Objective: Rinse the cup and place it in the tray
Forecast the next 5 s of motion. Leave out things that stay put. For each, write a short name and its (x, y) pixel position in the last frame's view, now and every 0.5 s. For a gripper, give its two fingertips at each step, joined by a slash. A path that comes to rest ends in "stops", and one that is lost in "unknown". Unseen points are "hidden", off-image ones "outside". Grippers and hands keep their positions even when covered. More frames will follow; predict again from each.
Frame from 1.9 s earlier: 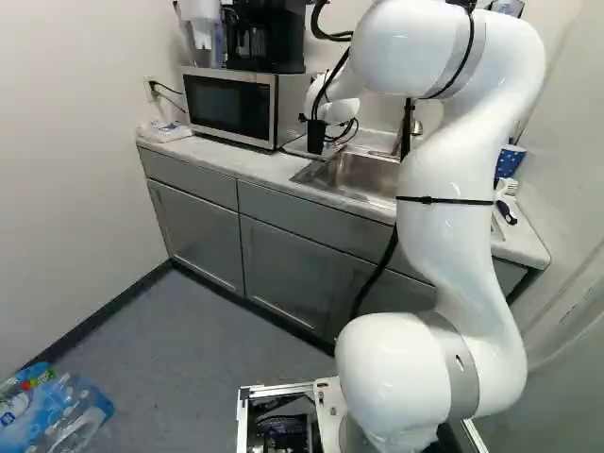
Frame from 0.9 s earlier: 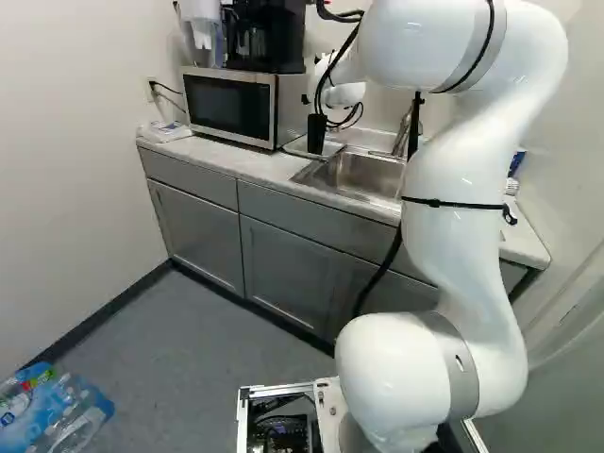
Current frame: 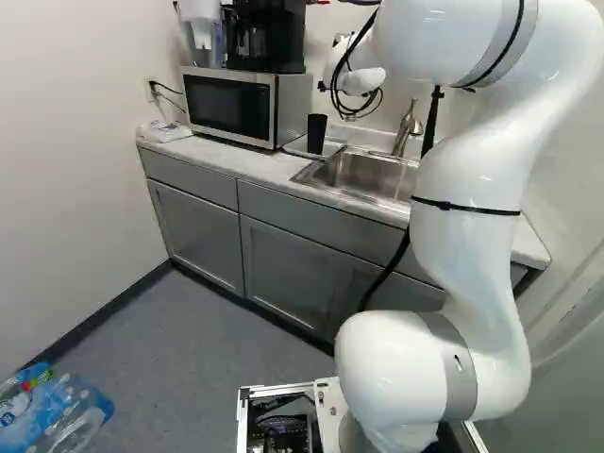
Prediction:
black two-finger gripper: (322, 91)/(348, 118) (334, 89)/(361, 114) (346, 83)/(376, 109) (356, 81)/(386, 108) (362, 82)/(392, 108) (367, 82)/(396, 109) (372, 83)/(399, 109) (375, 84)/(401, 110) (376, 85)/(401, 111) stops

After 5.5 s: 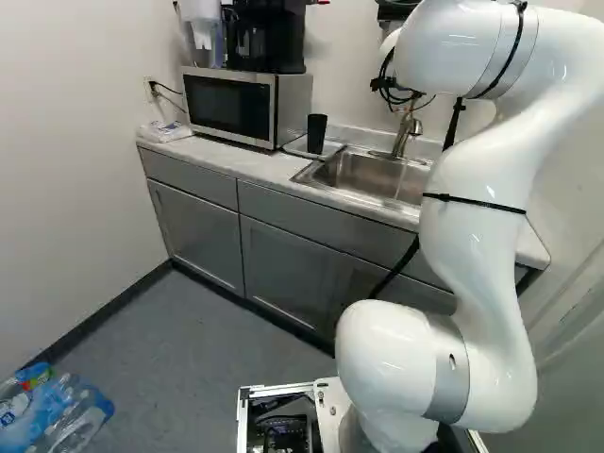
black two-finger gripper: (375, 90)/(401, 113) (375, 93)/(401, 113) (375, 95)/(401, 114) (374, 94)/(401, 112) (369, 92)/(397, 110) (359, 92)/(389, 109) (355, 103)/(389, 115) (356, 116)/(394, 122) (357, 120)/(396, 124) (357, 125)/(398, 127) (358, 126)/(398, 128)

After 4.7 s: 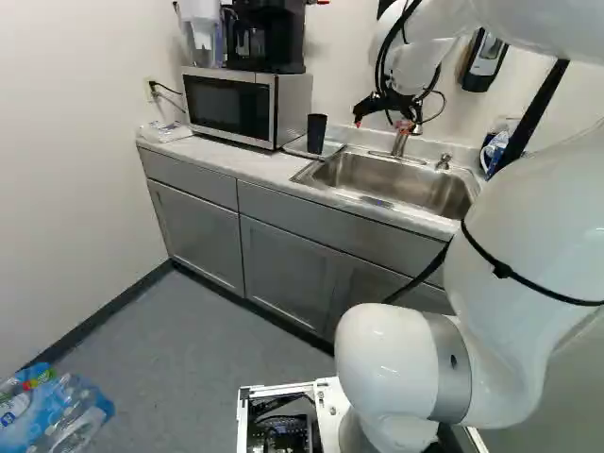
metal faucet handle: hidden hidden hidden hidden hidden (377, 107) (362, 105) stops

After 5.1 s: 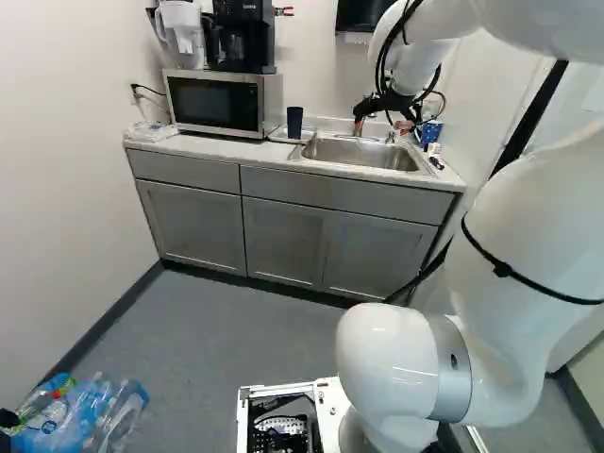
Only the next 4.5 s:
black two-finger gripper: (358, 126)/(398, 128) (358, 126)/(398, 128) (356, 129)/(397, 131) (351, 133)/(391, 139) (344, 142)/(384, 155) (334, 157)/(374, 181) (323, 176)/(364, 212) (315, 193)/(360, 237) (311, 205)/(359, 255) (308, 213)/(359, 267)

